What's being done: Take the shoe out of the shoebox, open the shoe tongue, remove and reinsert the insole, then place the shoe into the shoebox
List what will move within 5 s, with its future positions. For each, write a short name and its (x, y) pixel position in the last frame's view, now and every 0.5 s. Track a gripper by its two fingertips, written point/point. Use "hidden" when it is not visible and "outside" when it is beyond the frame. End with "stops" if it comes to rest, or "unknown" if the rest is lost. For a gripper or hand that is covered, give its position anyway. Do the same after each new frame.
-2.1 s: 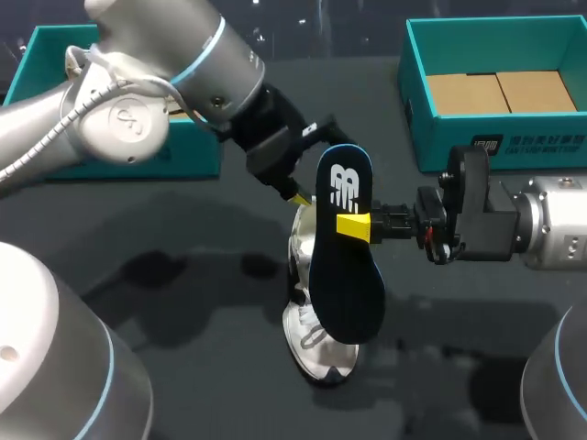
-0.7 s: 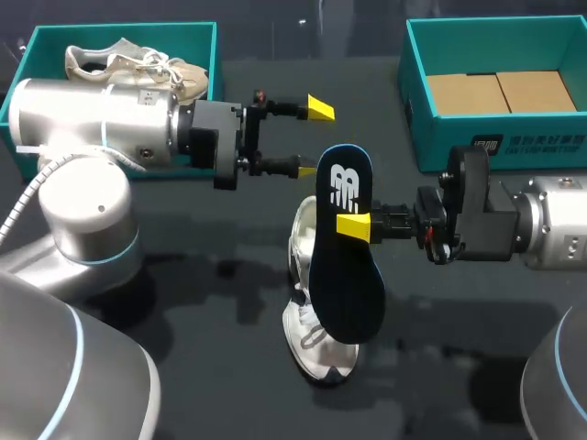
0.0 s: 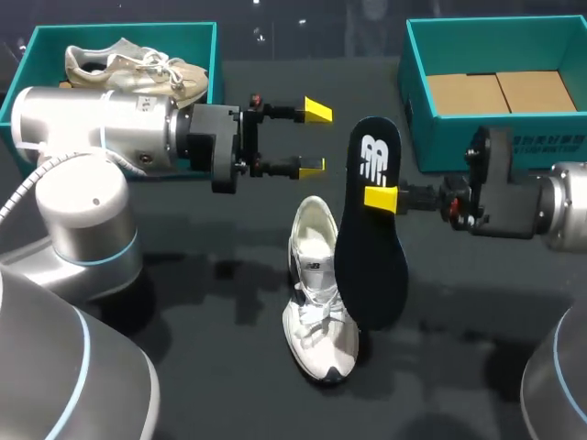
black and blue insole: (371, 229) (392, 211) (399, 199) (406, 184) (404, 169) (393, 161) (379, 158) (365, 158) (359, 158) (357, 157) (335, 159)
robot's left gripper: (331, 120)/(325, 164) (331, 120)/(325, 164) (331, 120)/(324, 164) (331, 120)/(324, 164) (331, 120)/(325, 163) (335, 122)/(328, 165) (351, 130)/(345, 167) (353, 140)/(349, 162) (355, 141)/(352, 158) (355, 150)/(354, 153) (331, 150)/(331, 153)
robot's right gripper: (363, 195)/(363, 194) (383, 176)/(383, 175) (394, 157)/(394, 158) (394, 144)/(394, 144) (395, 119)/(395, 121) (387, 114)/(387, 116) (365, 115)/(365, 117) (351, 116)/(351, 118) (345, 118)/(345, 120) (343, 118)/(343, 120) (364, 110)/(359, 137)

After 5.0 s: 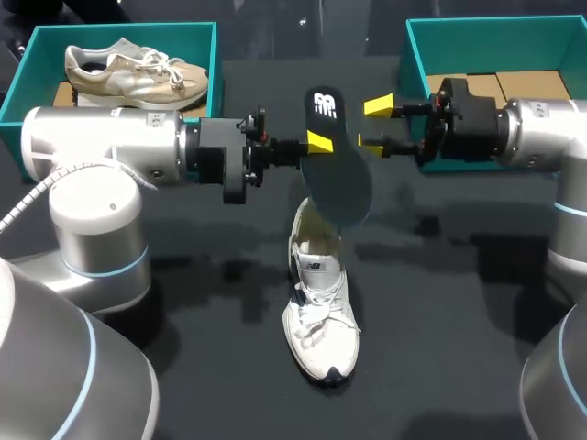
black and blue insole: (335, 159) (315, 166) (298, 166) (293, 141) (287, 117) (282, 121) (281, 135) (286, 154) (292, 170) (300, 170) (305, 170)
robot's left gripper: (331, 150)/(331, 153) (300, 166)/(300, 169) (293, 167)/(293, 171) (301, 146)/(301, 150) (284, 126)/(284, 128) (278, 126)/(279, 126) (277, 137)/(278, 135) (281, 145)/(282, 143) (293, 160)/(293, 157) (303, 159)/(304, 156) (303, 159)/(304, 156)
robot's right gripper: (364, 110)/(359, 137) (399, 124)/(390, 162) (400, 127)/(391, 165) (400, 126)/(392, 164) (400, 126)/(391, 164) (400, 126)/(392, 164) (400, 127)/(392, 165) (400, 127)/(392, 165) (400, 127)/(392, 165) (396, 120)/(395, 157) (374, 91)/(394, 129)

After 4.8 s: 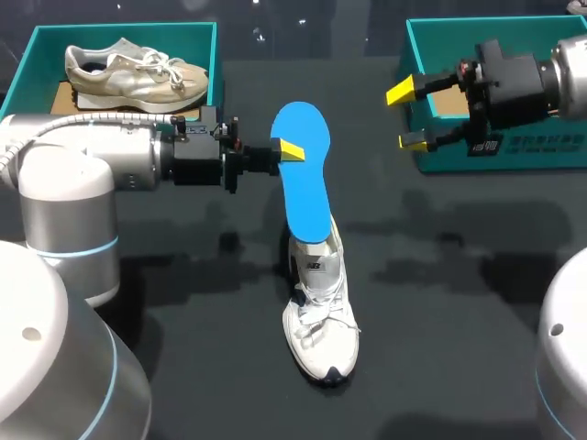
robot's right gripper: (386, 102)/(397, 140) (352, 78)/(386, 110) (309, 75)/(362, 98) (264, 84)/(328, 96) (250, 99)/(317, 98) (247, 100)/(314, 94) (243, 96)/(311, 93) (266, 86)/(333, 92) (303, 89)/(365, 105) (330, 109)/(382, 133) (338, 118)/(375, 151)

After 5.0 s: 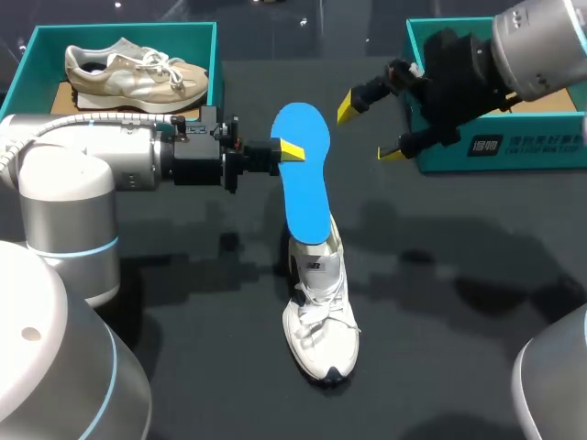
black and blue insole: (305, 170) (305, 170) (302, 159) (297, 142) (293, 125) (286, 109) (281, 96) (283, 92) (279, 110) (276, 128) (273, 141)
robot's left gripper: (303, 159)/(304, 156) (303, 159)/(304, 156) (303, 159)/(304, 156) (303, 154)/(303, 151) (294, 122)/(295, 121) (292, 115)/(293, 115) (282, 111)/(282, 113) (284, 110)/(284, 113) (275, 117)/(275, 121) (275, 127)/(275, 130) (271, 134)/(271, 138)
robot's right gripper: (338, 118)/(375, 151) (342, 121)/(359, 160) (348, 123)/(355, 163) stops

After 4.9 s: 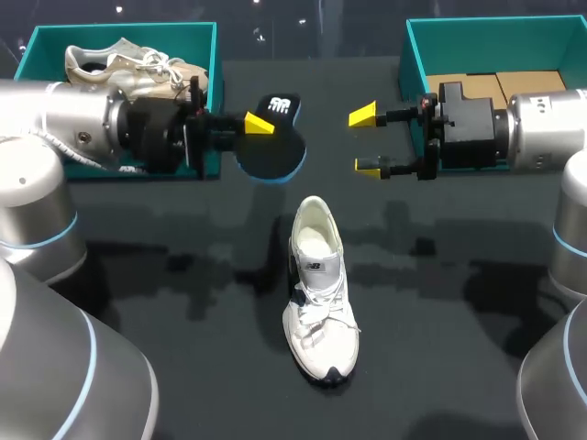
black and blue insole: (272, 141) (274, 141) (291, 137) (298, 137) (301, 137) (302, 137) (304, 138) (309, 136) (316, 134) (317, 131) (319, 137)
robot's left gripper: (273, 135)/(273, 138) (276, 132)/(276, 135) (291, 126)/(291, 128) (299, 128)/(299, 130) (301, 129)/(301, 132) (301, 130)/(301, 132) (303, 129)/(303, 132) (303, 130)/(302, 140) (279, 121)/(263, 163) (272, 130)/(249, 174) (265, 131)/(234, 177)
robot's right gripper: (348, 122)/(354, 161) (348, 122)/(354, 161) (324, 128)/(334, 162) (304, 137)/(311, 157) (296, 140)/(300, 152) (295, 142)/(299, 153) (295, 144)/(298, 151) (299, 143)/(299, 145) (309, 142)/(310, 144) (311, 143)/(311, 144) (313, 149)/(313, 150)

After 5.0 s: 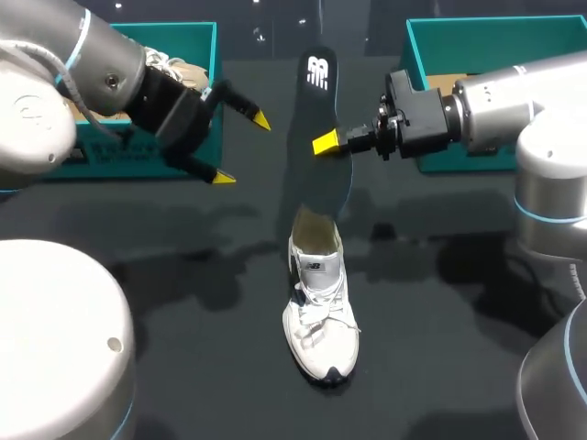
black and blue insole: (319, 137) (337, 144) (340, 145) (335, 143) (328, 142) (318, 144) (316, 146) (316, 147) (317, 145) (318, 147) (317, 156)
robot's left gripper: (265, 131)/(234, 177) (272, 151)/(245, 197) (282, 162)/(263, 207) (279, 188)/(270, 231) (285, 197)/(275, 239) (283, 211)/(275, 254) (281, 215)/(276, 258) stops
robot's right gripper: (313, 149)/(313, 150) (331, 152)/(331, 154) (338, 161)/(338, 162) (330, 160)/(330, 161) (324, 162)/(324, 162) (312, 169)/(312, 169) (309, 171)/(309, 171) (309, 172)/(309, 172) (310, 171)/(309, 170) (310, 172)/(310, 172) (308, 182)/(308, 181)

